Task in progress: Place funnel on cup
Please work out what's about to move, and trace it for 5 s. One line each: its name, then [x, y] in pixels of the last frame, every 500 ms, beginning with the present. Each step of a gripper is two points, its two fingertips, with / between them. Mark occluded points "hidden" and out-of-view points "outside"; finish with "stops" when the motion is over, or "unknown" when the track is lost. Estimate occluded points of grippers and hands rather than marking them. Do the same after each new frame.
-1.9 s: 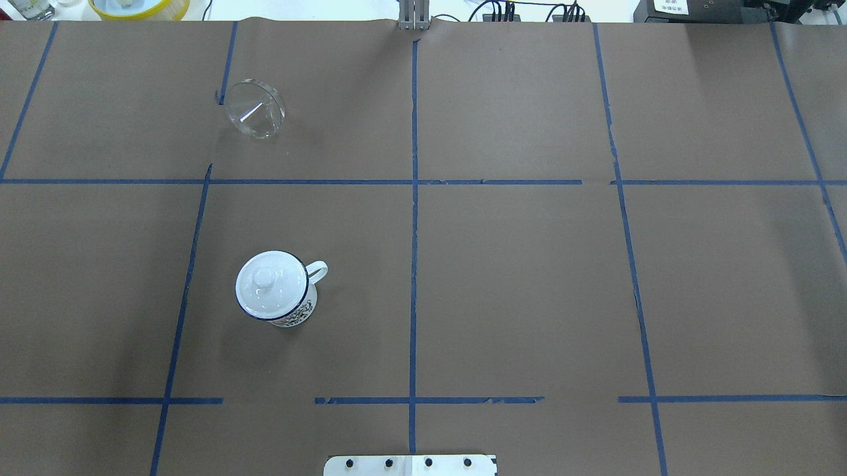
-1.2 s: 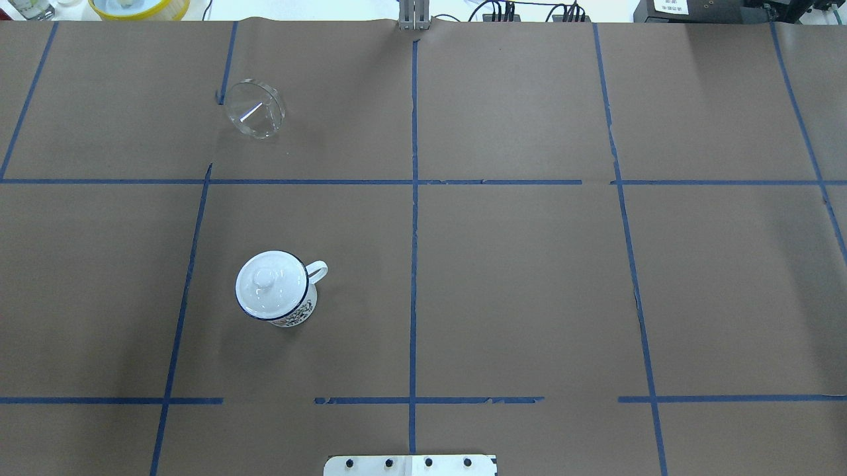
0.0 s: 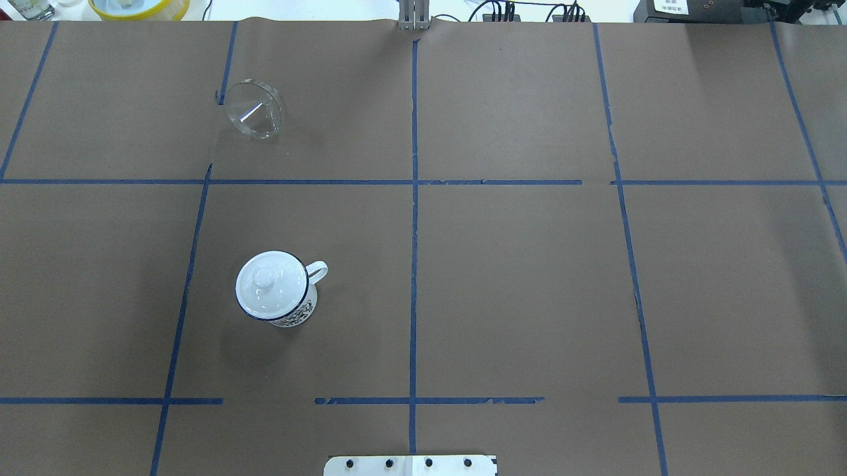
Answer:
white round lid: [271, 284] [271, 284] [271, 284] [271, 284] [272, 284] [273, 284] [274, 284] [247, 290] [218, 297] [188, 303] [201, 323]
robot's left gripper: outside/[12, 136] [116, 209]/[166, 206] [227, 282]/[284, 269] [241, 283]/[300, 271] [236, 283]/[292, 274] [240, 284]/[293, 276] [257, 280]/[278, 277] [250, 267]/[272, 263] [190, 253]/[213, 253] [158, 293]/[180, 294] [186, 325]/[206, 325]

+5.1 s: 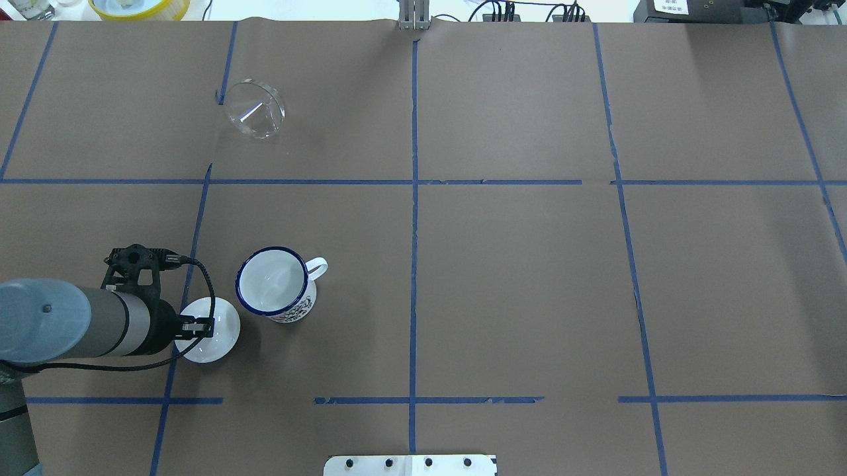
robot's left gripper: [190, 327]/[210, 328] [193, 330]/[213, 331] [181, 329]/[223, 329] [180, 268]/[232, 257] [242, 187]/[278, 149] [270, 150]/[284, 106] [258, 131]/[266, 88] [255, 104]/[261, 62] [253, 86]/[256, 53] [256, 66]/[256, 66] [255, 69]/[257, 63]

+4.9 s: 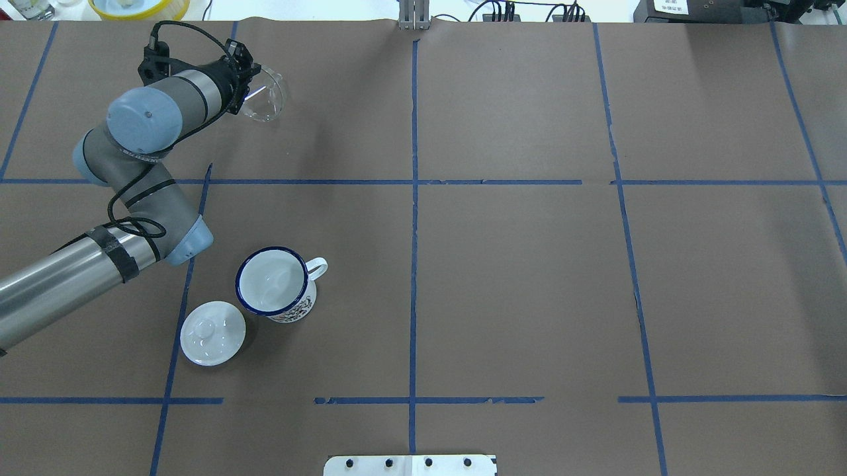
clear glass funnel: [257, 94] [257, 94] [257, 94] [257, 94] [252, 79] [270, 54] [280, 68] [266, 90] [261, 217] [261, 292] [269, 286]
robot's left gripper: [256, 67]/[256, 66] [251, 87]/[258, 52] [250, 90]/[257, 55] [253, 75]/[257, 55] [256, 51]/[256, 49] [276, 21]/[277, 18] [292, 38]/[294, 35] [273, 162]/[276, 161] [294, 276]/[297, 275] [307, 286]/[310, 286] [306, 282]/[309, 282]

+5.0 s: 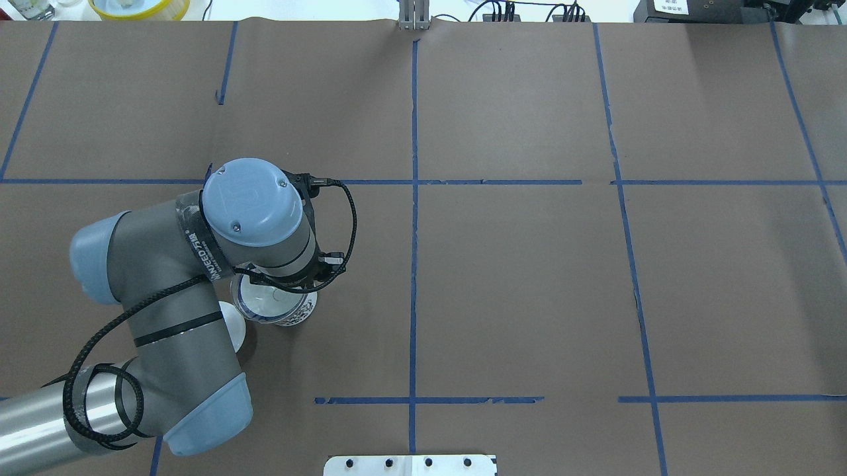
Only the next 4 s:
robot's left gripper: [306, 282]/[309, 282] [302, 282]/[305, 281] [280, 269]/[320, 265] [172, 196]/[230, 202] outside outside outside stops

